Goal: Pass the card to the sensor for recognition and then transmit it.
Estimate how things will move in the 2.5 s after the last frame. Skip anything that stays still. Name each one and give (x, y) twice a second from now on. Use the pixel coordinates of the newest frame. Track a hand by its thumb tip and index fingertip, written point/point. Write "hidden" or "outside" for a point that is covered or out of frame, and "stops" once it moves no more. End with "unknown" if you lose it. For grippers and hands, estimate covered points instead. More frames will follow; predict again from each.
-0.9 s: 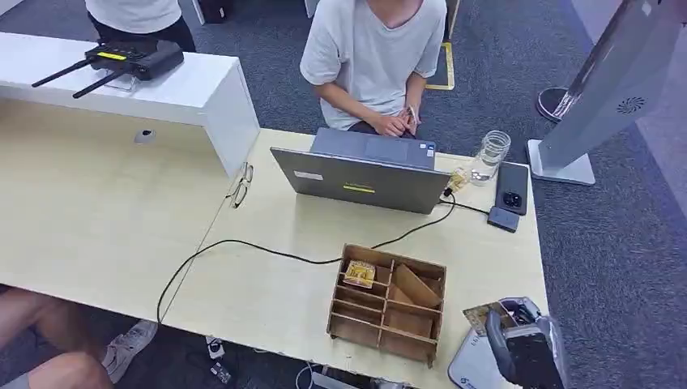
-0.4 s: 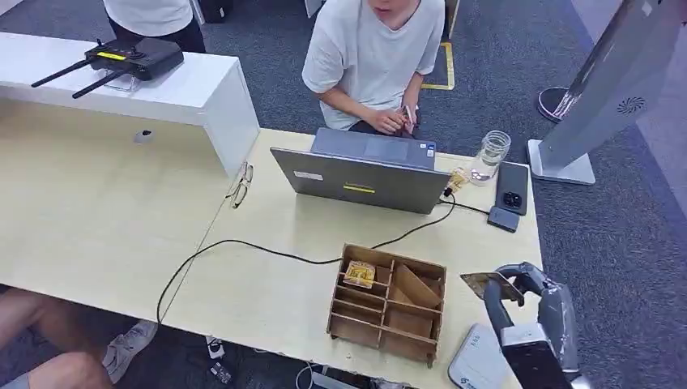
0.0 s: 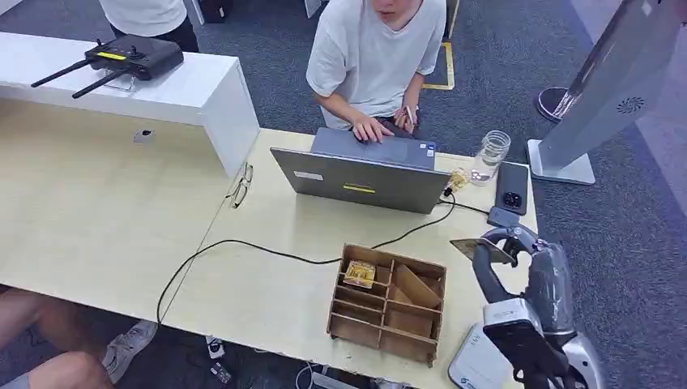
gold-brown card: (482, 250) (467, 193) (452, 176) (443, 167) (437, 164) (428, 160)
robot hand: (481, 247)/(485, 239) (465, 192)/(469, 182) (452, 177)/(452, 163) (443, 168)/(444, 153) (435, 163)/(439, 148) (424, 157)/(429, 144)
human hand on the left: (392, 134)/(381, 141) (392, 134)/(380, 143) (393, 124)/(382, 132) (407, 135)/(398, 145) (422, 156)/(416, 168) (409, 155)/(404, 167)

